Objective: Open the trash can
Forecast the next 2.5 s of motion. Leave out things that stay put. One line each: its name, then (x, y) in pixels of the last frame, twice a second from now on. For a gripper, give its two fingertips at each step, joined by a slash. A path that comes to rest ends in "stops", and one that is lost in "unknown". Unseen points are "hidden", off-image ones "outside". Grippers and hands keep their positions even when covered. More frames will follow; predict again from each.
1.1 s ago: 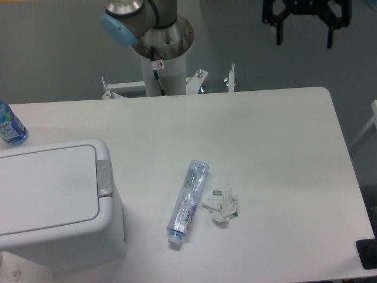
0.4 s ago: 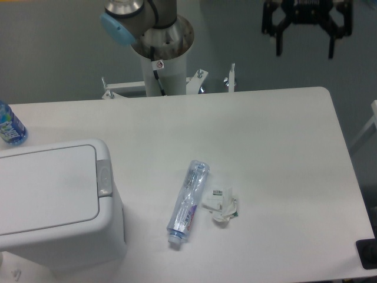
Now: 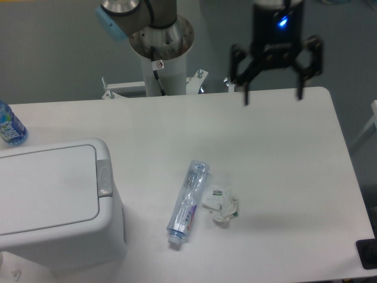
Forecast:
gripper: (303, 96)/(253, 102) (212, 146)/(167, 150) (165, 170)/(120, 172) (152, 175)/(107, 176) stops

